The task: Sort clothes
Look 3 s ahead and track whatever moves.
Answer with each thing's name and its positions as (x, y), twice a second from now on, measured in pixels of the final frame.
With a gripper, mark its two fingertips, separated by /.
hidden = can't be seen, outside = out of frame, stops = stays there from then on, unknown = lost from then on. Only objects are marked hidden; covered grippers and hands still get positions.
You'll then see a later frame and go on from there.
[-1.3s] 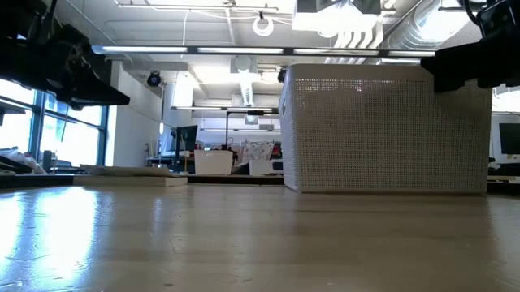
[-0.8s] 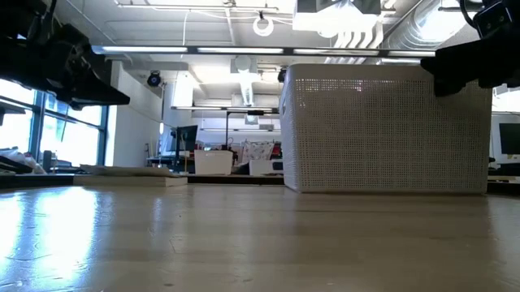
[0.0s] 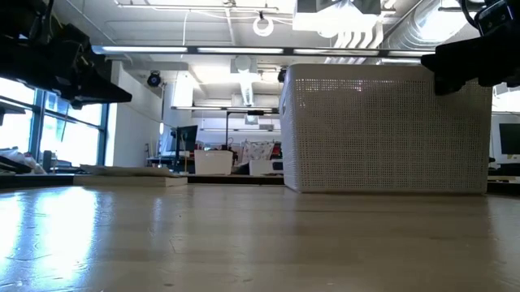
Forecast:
left gripper: (132, 99)/(79, 109) (139, 76)/(88, 104) (140, 77)/(87, 105) (141, 79)/(91, 107) (137, 73)/(102, 100) stops

